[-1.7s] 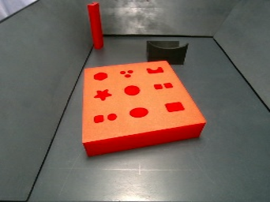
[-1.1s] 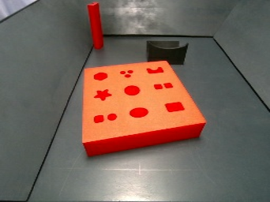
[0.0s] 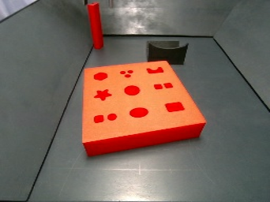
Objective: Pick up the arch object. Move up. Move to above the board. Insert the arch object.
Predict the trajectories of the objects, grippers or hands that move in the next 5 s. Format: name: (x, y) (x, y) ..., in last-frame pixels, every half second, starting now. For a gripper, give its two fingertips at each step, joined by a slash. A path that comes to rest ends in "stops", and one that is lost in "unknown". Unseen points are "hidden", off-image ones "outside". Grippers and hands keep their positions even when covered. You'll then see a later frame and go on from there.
red arch peg: (96, 26) (97, 26) (98, 26) (98, 26) (97, 25) (97, 17) (96, 12) (94, 6) (93, 1) hidden hidden
gripper: (111, 7)/(88, 5) (111, 18)/(89, 16) (105, 19)/(95, 18) (104, 18)/(93, 17) (104, 17)/(94, 17) (103, 5)/(93, 5) outside outside outside outside outside

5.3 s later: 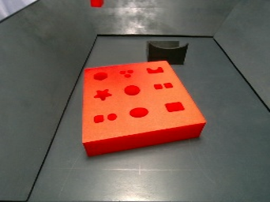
red arch peg: (97, 3) (111, 10) (124, 15) (126, 16) (136, 18) (145, 21) (153, 26) (157, 32) (159, 39) (159, 47) (158, 56)
gripper: outside outside outside outside outside outside (165, 12)/(156, 6) (167, 25)/(162, 19) (165, 35)/(160, 28) (165, 40)/(160, 34) (163, 55)/(159, 49)

